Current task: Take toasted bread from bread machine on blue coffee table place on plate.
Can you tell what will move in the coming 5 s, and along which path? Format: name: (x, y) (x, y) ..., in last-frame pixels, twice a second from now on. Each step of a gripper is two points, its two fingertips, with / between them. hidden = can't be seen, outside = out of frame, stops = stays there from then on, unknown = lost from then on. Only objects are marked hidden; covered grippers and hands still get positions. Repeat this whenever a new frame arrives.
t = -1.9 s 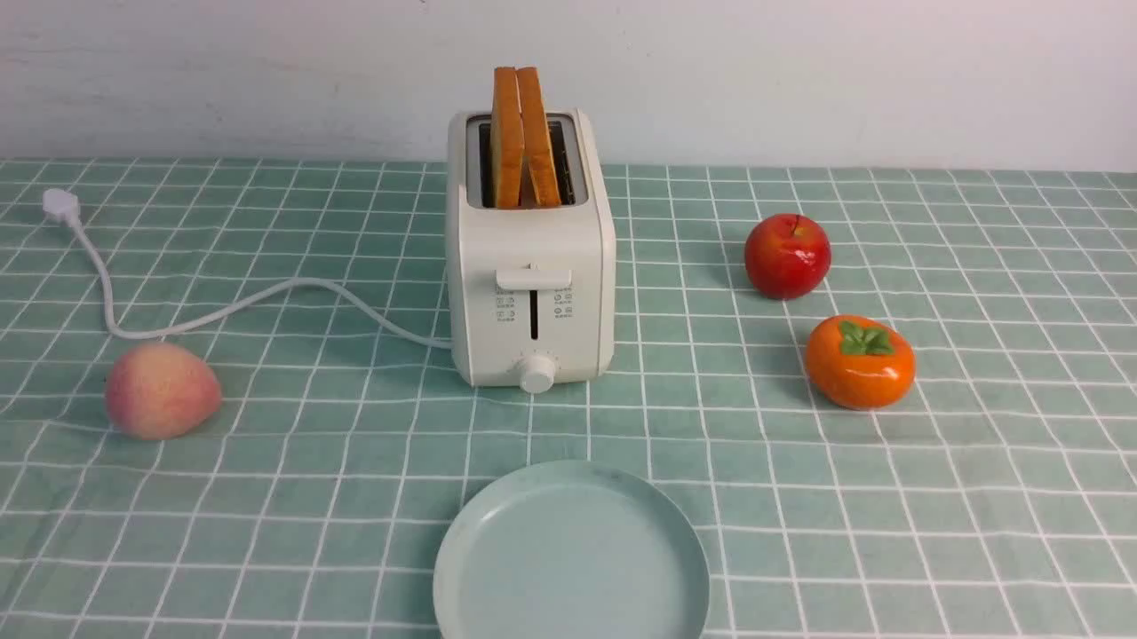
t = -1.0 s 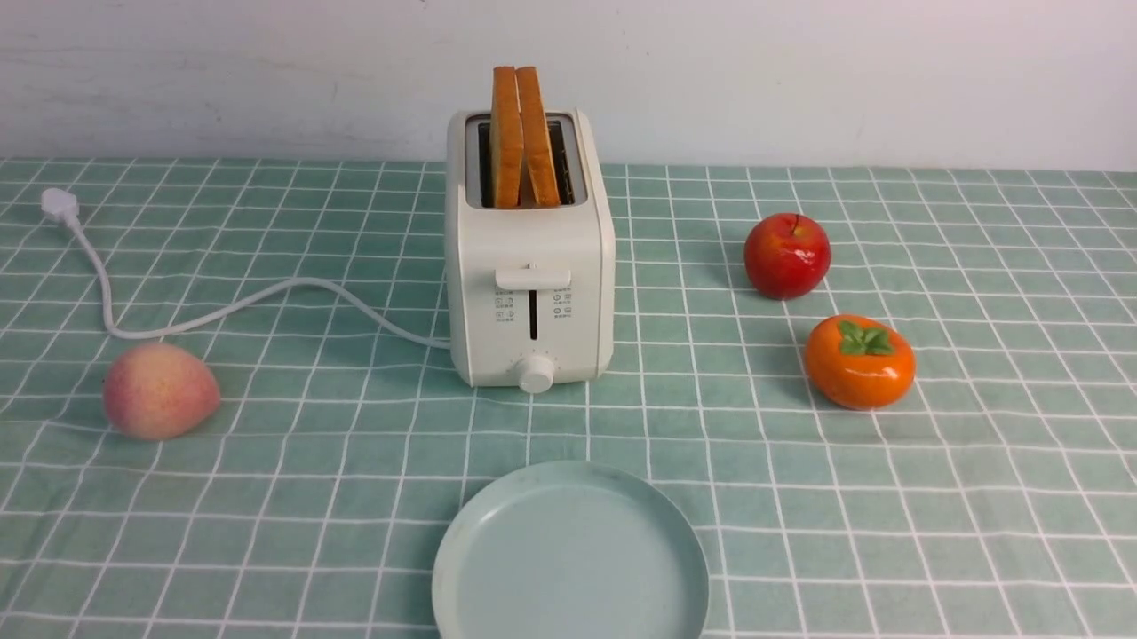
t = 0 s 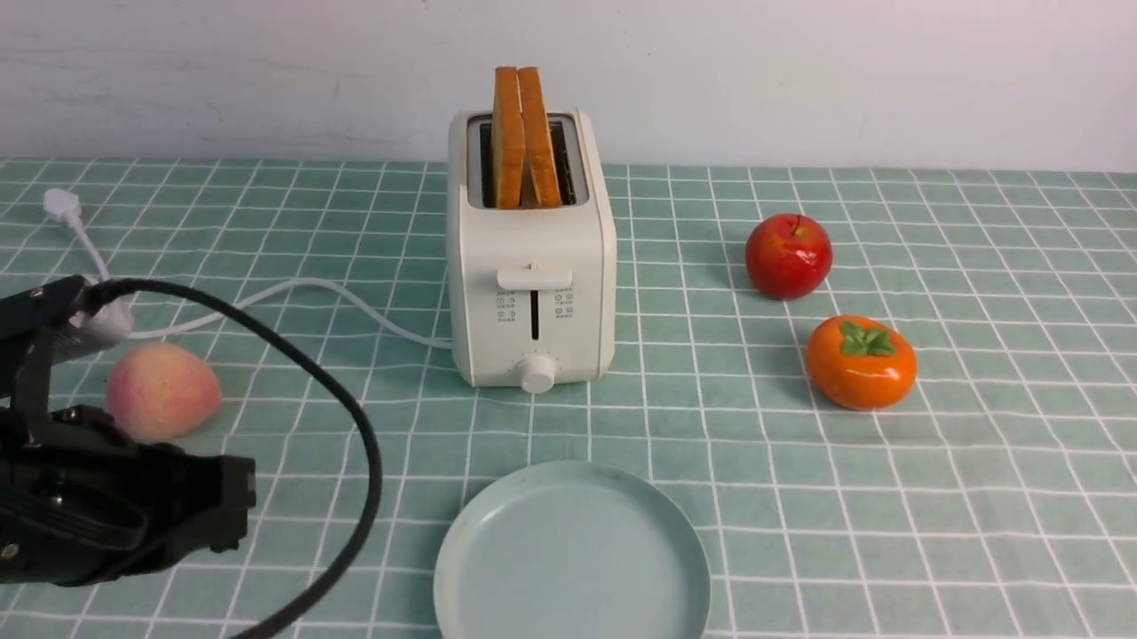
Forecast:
toast slice: (506, 156) (506, 156) (506, 156) (506, 156) (506, 156) (506, 156) (504, 155) (492, 147) (497, 121) (515, 227) (548, 387)
robot's left gripper: (236, 517)/(236, 517) (235, 572)/(235, 572) (236, 568)/(236, 568) (270, 545)/(270, 545) (292, 407)/(292, 407) (458, 201)/(459, 201) (483, 176)/(540, 179) (491, 170)/(514, 173) (472, 36)/(484, 37) (455, 301)/(467, 302) (537, 516)/(546, 515)
robot's right gripper: outside outside outside outside outside (1105, 576)/(1109, 576) (1095, 587)/(1099, 588) (1095, 587)/(1100, 588) (1094, 587)/(1102, 588) (1095, 593)/(1103, 593) (1092, 600)/(1101, 601)

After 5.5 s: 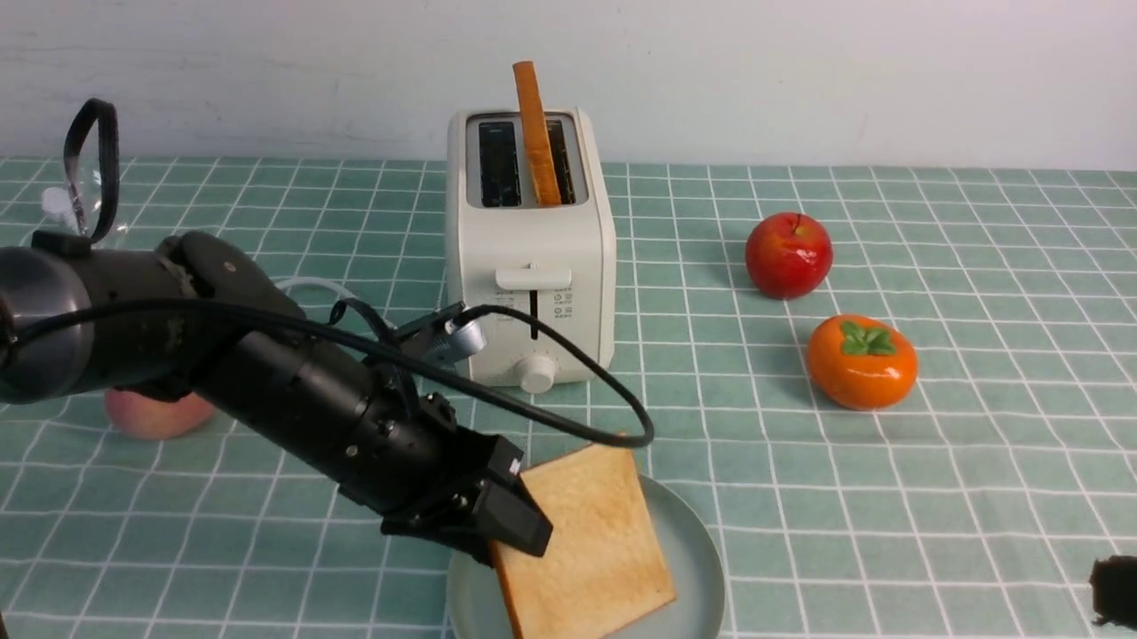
toast slice: (581, 547) (568, 554) (554, 561) stops
toast slice: (540, 151) (540, 151) (540, 151) (540, 151) (542, 151) (554, 130) (717, 113) (638, 338) (538, 516) (566, 566) (557, 580)
robot's left gripper: (504, 544)/(546, 541) (407, 474)/(433, 479) (250, 381)/(250, 381) (77, 483)/(77, 483) (32, 555)/(33, 555) (28, 557)/(28, 557) (25, 551)/(25, 551) (32, 563)/(32, 563) (39, 604)/(39, 605) (39, 616)/(39, 616) (38, 626)/(38, 626)
robot's right gripper: (1099, 594)/(1109, 594) outside (992, 122)/(994, 122) (665, 80)/(687, 78) (507, 137)/(579, 123) (565, 105)/(577, 102) outside (657, 408)/(665, 405) (579, 448)/(585, 447) (603, 481)/(611, 481) (610, 526)/(616, 524)

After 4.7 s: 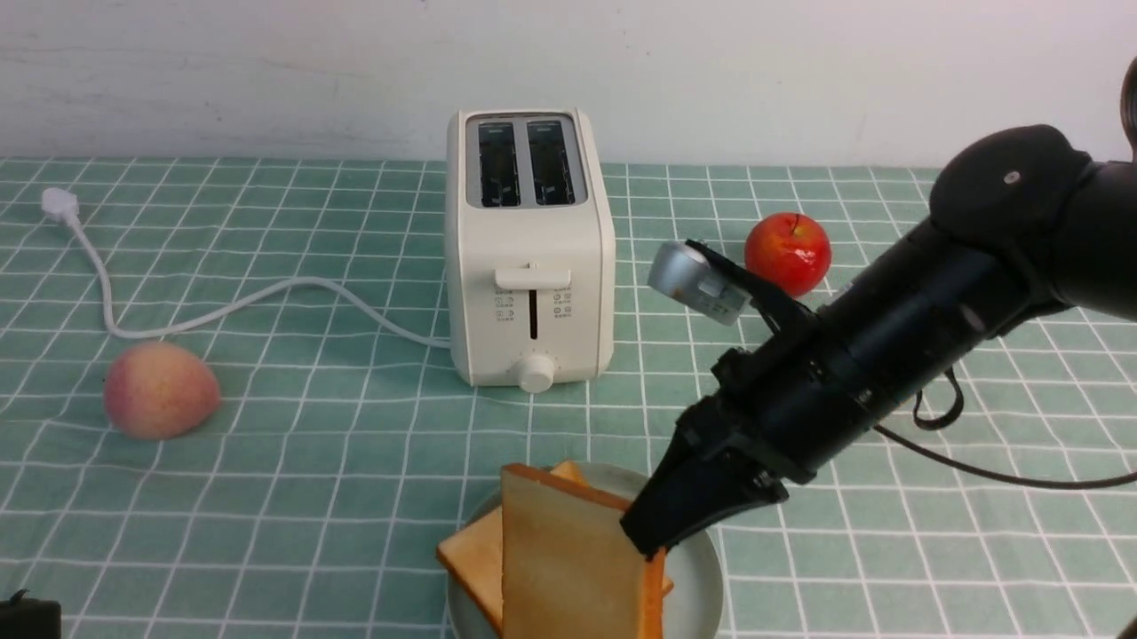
toast slice: (581, 587) (564, 575) (594, 561) (609, 556) stops
robot's left gripper: (38, 627)/(38, 627) (37, 628)/(38, 628) outside (38, 619)/(38, 619) (38, 547)/(38, 547) outside outside outside outside stops
robot's right gripper: (632, 534)/(639, 533) (617, 527)/(624, 525) (636, 483)/(672, 467) (847, 227)/(877, 218) outside outside outside stops

